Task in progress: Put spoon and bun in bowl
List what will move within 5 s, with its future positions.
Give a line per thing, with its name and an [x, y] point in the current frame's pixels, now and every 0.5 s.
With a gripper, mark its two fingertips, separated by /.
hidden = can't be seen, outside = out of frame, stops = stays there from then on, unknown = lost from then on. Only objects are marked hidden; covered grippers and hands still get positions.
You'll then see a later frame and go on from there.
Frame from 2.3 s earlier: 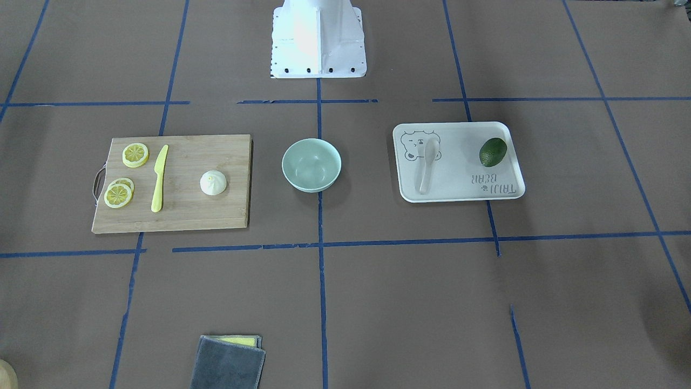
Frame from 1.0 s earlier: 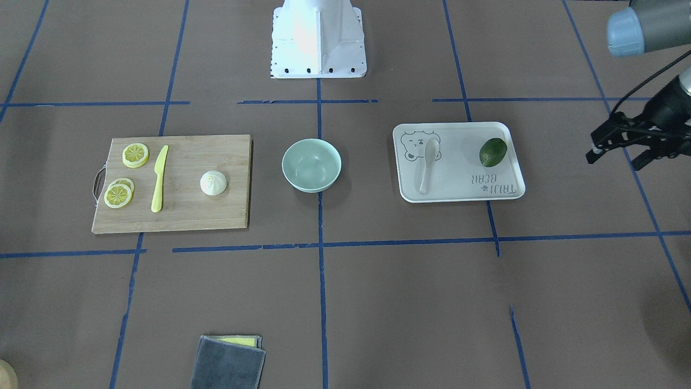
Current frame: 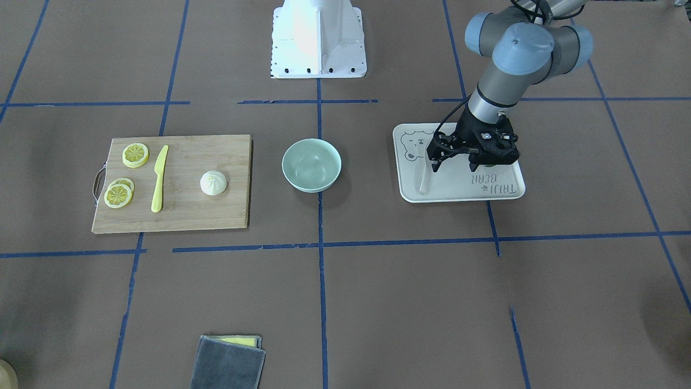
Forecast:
white spoon: [428, 163] [428, 163] [428, 163] [427, 163] [426, 164] [419, 165] [399, 169] [382, 172] [368, 175] [354, 178] [342, 180]
robot's left gripper: [471, 169]/[437, 170] [446, 171]/[415, 171] [440, 170]/[413, 171] [435, 172]/[414, 172] [426, 172]/[420, 172] [437, 174]/[430, 174] [417, 178]/[410, 179] [380, 184]/[374, 186] [364, 186]/[358, 188] [360, 187]/[354, 189] [344, 191]/[338, 193]
robot's right gripper: outside [14, 174]/outside [42, 174]/outside [46, 173]/[0, 179] [52, 174]/[7, 179] [104, 183]/[58, 186] [166, 188]/[122, 190] [221, 187]/[181, 187] [232, 184]/[194, 184] [228, 185]/[200, 185] [217, 188]/[210, 188]

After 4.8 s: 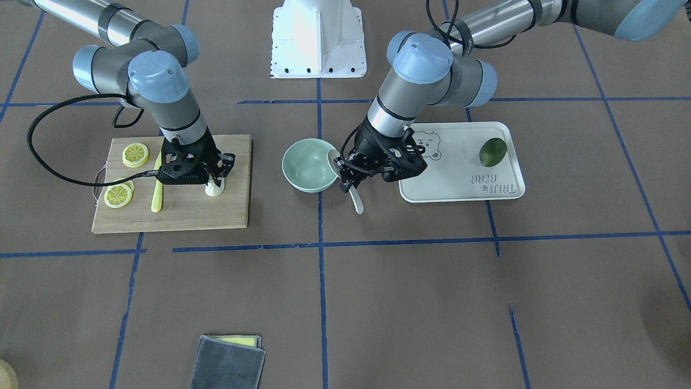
white spoon: [345, 180] [336, 179] [327, 178] [318, 177] [316, 177] [317, 177] stops
white round bun: [214, 185] [214, 188] [214, 190] [215, 193] [243, 191] [281, 177] [310, 166] [305, 169] stops
robot's left gripper: [351, 191]/[345, 192] [333, 189]/[327, 191] [326, 184]/[320, 185] [334, 178]/[311, 182] [385, 183]/[350, 186] [461, 194]/[420, 195] [515, 201]/[472, 201] [522, 203]/[479, 203] [524, 203]/[481, 203] [540, 201]/[497, 201] [623, 193]/[579, 188]
robot's right gripper: [219, 187]/[211, 186] [213, 190]/[207, 190] [212, 193]/[208, 193] [220, 194]/[216, 194] [245, 191]/[240, 192] [289, 176]/[285, 177] [315, 165]/[310, 166] [326, 160]/[297, 164] [328, 154]/[288, 160] [303, 163]/[260, 166] [190, 194]/[139, 199]

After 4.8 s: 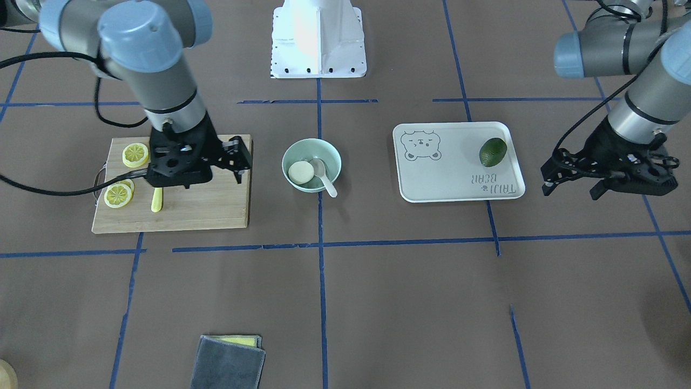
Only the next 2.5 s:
robot's left gripper: [584, 196]/[541, 193] outside/[652, 181] outside outside outside outside
robot's right gripper: [237, 182]/[190, 187] [109, 207]/[53, 215] outside outside outside outside

